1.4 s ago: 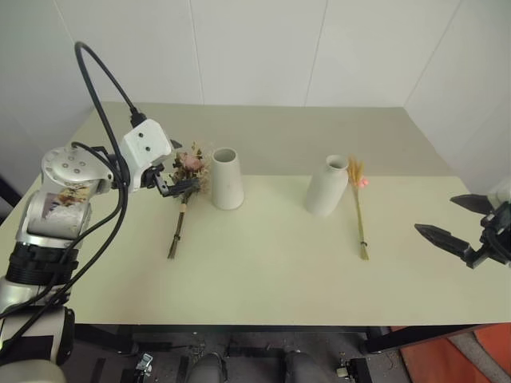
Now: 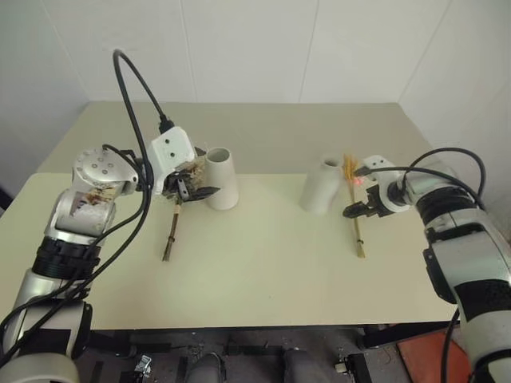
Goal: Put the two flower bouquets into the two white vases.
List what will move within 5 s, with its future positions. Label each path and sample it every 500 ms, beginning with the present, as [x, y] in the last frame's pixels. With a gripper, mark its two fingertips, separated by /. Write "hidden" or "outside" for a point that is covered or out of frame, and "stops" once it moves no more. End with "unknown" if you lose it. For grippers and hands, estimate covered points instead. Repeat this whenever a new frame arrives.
yellow wheat bouquet with pink flower: [354, 201] [353, 185] [393, 81] [399, 35] [378, 52] [365, 71] [356, 90] [348, 108] [348, 111] [349, 112] [355, 112]
dried pink rose bouquet: [180, 194] [176, 195] [176, 195] [177, 195] [176, 195] [177, 195] [180, 193] [183, 192] [184, 191] [182, 180] [138, 62]
left gripper: [207, 153]/[220, 189] [206, 157]/[220, 192] [205, 156]/[220, 191] [202, 157]/[216, 191] [201, 157]/[215, 192] [198, 162]/[213, 196] [190, 177]/[205, 206] [181, 191]/[197, 215] [180, 196]/[191, 208] [179, 185]/[187, 194] [144, 71]/[151, 71]
right gripper: [353, 173]/[343, 214] [354, 165]/[350, 198] [383, 88]/[379, 104] [382, 67]/[376, 72] [361, 92]/[355, 94] [346, 118]/[338, 123] [331, 152]/[317, 170] [315, 186]/[297, 216] [315, 190]/[294, 224] [322, 192]/[298, 223] [323, 188]/[296, 217]

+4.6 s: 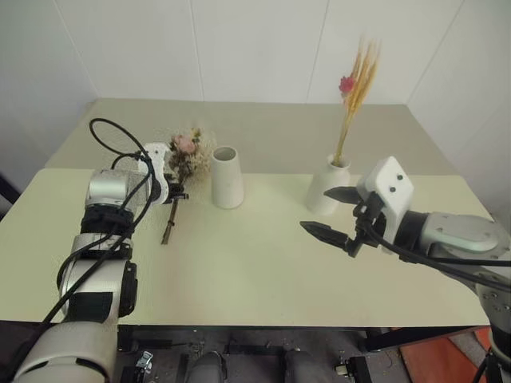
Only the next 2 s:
dried pink rose bouquet: [181, 177] [128, 34] [168, 47] [209, 61] [228, 70]
left gripper: [179, 182]/[186, 191] [135, 43]/[142, 41] [172, 66]/[180, 65] [209, 88]/[217, 89] [224, 98]/[236, 101]
right gripper: [323, 193]/[299, 223] [323, 187]/[295, 215] [327, 187]/[298, 214] [331, 188]/[301, 213] [333, 188]/[302, 213]

